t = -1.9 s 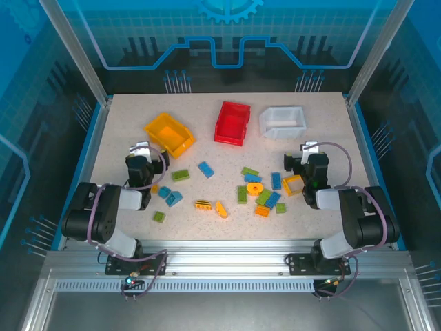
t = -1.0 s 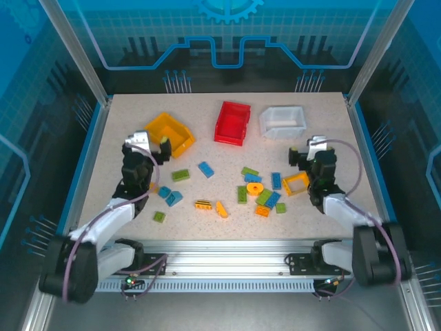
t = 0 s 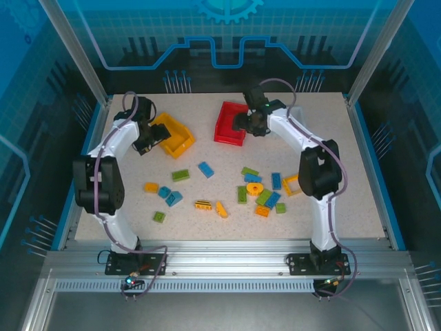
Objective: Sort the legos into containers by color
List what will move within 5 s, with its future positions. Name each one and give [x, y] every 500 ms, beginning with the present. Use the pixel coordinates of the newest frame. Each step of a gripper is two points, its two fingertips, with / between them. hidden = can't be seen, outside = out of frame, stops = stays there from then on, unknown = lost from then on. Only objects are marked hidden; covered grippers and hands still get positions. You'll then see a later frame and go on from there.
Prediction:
yellow bin: [170, 135] [170, 135] [170, 137] [186, 135] [200, 134] stops
red bin: [232, 123] [232, 123] [236, 125] [235, 136] [232, 133] stops
translucent white bin: [283, 123] [283, 123] [283, 123] [283, 123] [283, 123] [283, 123] [283, 123] [283, 123] [278, 128] [272, 134] [266, 132]
robot's left gripper: [149, 149]/[165, 139] [151, 147]/[165, 140] [156, 146]/[161, 144] [173, 139]/[176, 138] [186, 137]/[188, 137] [181, 135]/[192, 134] [195, 129]/[214, 129] [208, 149]/[225, 152] [206, 151]/[222, 153] [207, 155]/[223, 156] [210, 157]/[226, 159]
robot's right gripper: [237, 128]/[253, 131] [240, 125]/[252, 128] [245, 129]/[250, 130] [247, 142]/[251, 142] [242, 137]/[247, 137] [242, 136]/[253, 136] [284, 122]/[296, 134] [282, 127]/[289, 137] [290, 129]/[292, 130] [284, 131]/[286, 131] [275, 128]/[278, 128]

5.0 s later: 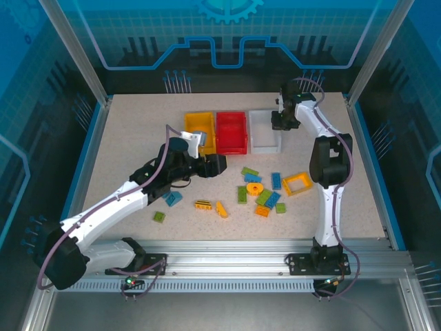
orange lego window frame: [297, 183] [297, 183] [297, 183] [297, 183] [297, 177] [282, 120] [268, 124] [261, 129] [261, 133] stops
robot's left gripper: [210, 157]/[226, 159] [218, 162]/[235, 166] [251, 194]/[265, 204] [255, 192]/[270, 202] [254, 191]/[269, 201] [230, 155]/[249, 158] [213, 139]/[233, 138] [225, 149]/[243, 149] [233, 151]/[252, 152] [205, 157]/[225, 155] [165, 194]/[187, 187]
robot's right gripper: [275, 128]/[278, 128] [284, 126]/[295, 129] [302, 182]/[310, 189] [298, 186]/[302, 192] [300, 189]/[301, 190] [291, 126]/[292, 126] [276, 124]/[276, 124] [267, 129]/[268, 129] [264, 131]/[268, 131] [266, 108]/[274, 108] [229, 174]/[241, 169]

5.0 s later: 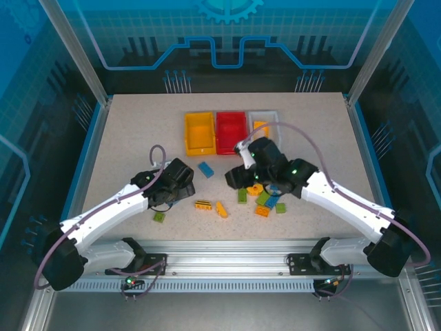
blue sloped lego brick: [174, 199] [174, 199] [174, 199] [183, 197] [192, 195] [195, 194] [194, 194] hidden hidden hidden [204, 139]
robot's left gripper: [165, 194]/[187, 187] [161, 202]/[184, 193] [165, 202]/[187, 194] [178, 197]/[194, 192] [182, 192]/[203, 186] [183, 196]/[202, 192] [186, 194]/[200, 192] [188, 190]/[201, 188] [193, 151]/[205, 148] [192, 138]/[204, 135] [193, 133]/[208, 128]
robot's right gripper: [228, 175]/[240, 170] [222, 182]/[235, 176] [220, 184]/[233, 177] [220, 184]/[233, 177] [220, 183]/[234, 176] [220, 183]/[234, 176] [220, 183]/[234, 176] [221, 182]/[234, 176] [225, 169]/[239, 165] [223, 157]/[238, 154] [249, 163]/[265, 165]

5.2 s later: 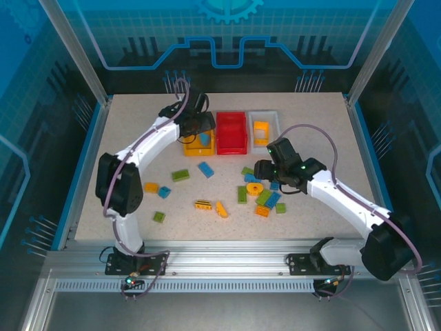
small green square lego brick: [280, 208] [280, 208] hidden hidden hidden hidden [230, 145] hidden [230, 145] stops
robot's left gripper: [193, 129]/[209, 124] [219, 183]/[236, 184] [222, 198]/[239, 198] [222, 197]/[239, 198] [200, 178]/[218, 176] [182, 164]/[200, 159] [181, 167]/[200, 163] [170, 171]/[189, 165] [192, 176]/[209, 169] [200, 171]/[214, 165] [202, 172]/[208, 169]
robot's right gripper: [259, 170]/[274, 172] [276, 194]/[290, 197] [278, 210]/[289, 212] [275, 210]/[285, 211] [266, 183]/[272, 183] [229, 143]/[234, 143] [226, 143]/[237, 143] [222, 132]/[235, 131] [235, 182]/[249, 176] stops

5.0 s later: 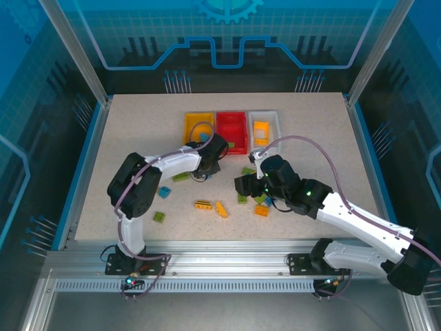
long blue lego brick: [206, 171] [202, 161] [198, 151] [195, 142] [195, 142] [195, 142] [195, 142] [195, 142] [195, 142] [195, 142] hidden
orange rectangular lego brick: [261, 210] [261, 210] [261, 210] [261, 210] [261, 210] [261, 210] hidden hidden hidden [260, 136] [260, 136]
robot's left gripper: [201, 171]/[208, 169] [195, 132]/[202, 130] [192, 138]/[202, 137] [192, 134]/[206, 132] [209, 187]/[225, 188] [206, 192]/[222, 193] [206, 192]/[221, 192] [217, 171]/[233, 171] [217, 171]/[233, 171] [217, 171]/[233, 171] [197, 171]/[214, 169]
robot's right gripper: [237, 179]/[252, 174] [243, 171]/[258, 168] [241, 168]/[256, 166] [249, 178]/[264, 177] [257, 207]/[279, 209] [253, 207]/[270, 213] [259, 199]/[269, 202] [257, 140]/[267, 142] [258, 135]/[267, 137] [255, 131]/[269, 134] [259, 118]/[273, 120]

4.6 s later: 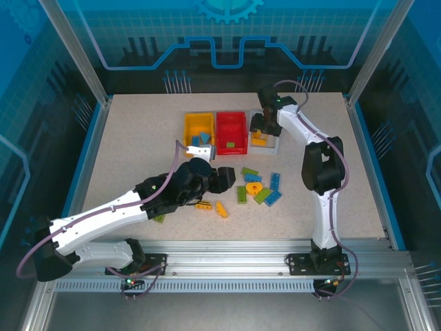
long green lego brick: hidden hidden [181, 175] [181, 175] [181, 177] [184, 180] [189, 179] hidden [232, 135] stops
robot's left gripper: [216, 171]/[232, 171] [191, 170]/[208, 167] [174, 171]/[194, 172] [174, 166]/[192, 174] [176, 173]/[194, 177] [183, 183]/[191, 185] [205, 161]/[212, 162] [230, 134]/[237, 134] [227, 135]/[241, 133] [222, 137]/[236, 134] [165, 175]/[177, 169]
robot's right gripper: [255, 130]/[270, 133] [257, 122]/[272, 123] [226, 191]/[241, 183] [225, 188]/[240, 181] [226, 186]/[241, 180] [225, 186]/[240, 180] [248, 163]/[262, 163] [254, 145]/[268, 148] [255, 148]/[269, 151] [236, 188]/[251, 186] [217, 213]/[228, 207]

